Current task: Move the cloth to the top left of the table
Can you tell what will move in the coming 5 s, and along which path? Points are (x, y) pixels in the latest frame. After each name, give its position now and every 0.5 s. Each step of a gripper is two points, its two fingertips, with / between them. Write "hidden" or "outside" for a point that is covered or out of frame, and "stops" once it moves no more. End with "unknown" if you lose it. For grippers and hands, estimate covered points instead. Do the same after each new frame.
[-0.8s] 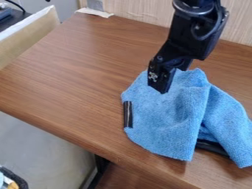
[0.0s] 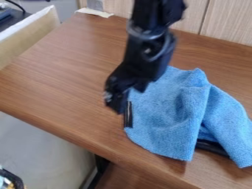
blue cloth: (186, 115) (186, 115) (186, 115) (187, 115) (188, 115) (190, 113) (191, 104) (189, 99) stops
black robot gripper: (120, 113)/(142, 92) (116, 130)/(137, 112) (123, 129)/(136, 117) (133, 125)/(137, 120) (135, 125)/(139, 120) (130, 106)/(133, 101) (130, 50)/(134, 47) (148, 38)/(152, 36) (154, 41)/(159, 39) (160, 48)/(164, 45) (159, 52)/(166, 46)

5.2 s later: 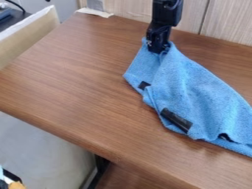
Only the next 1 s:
black robot gripper: (157, 54)/(167, 46) (157, 54)/(169, 44) (160, 46)/(172, 28)

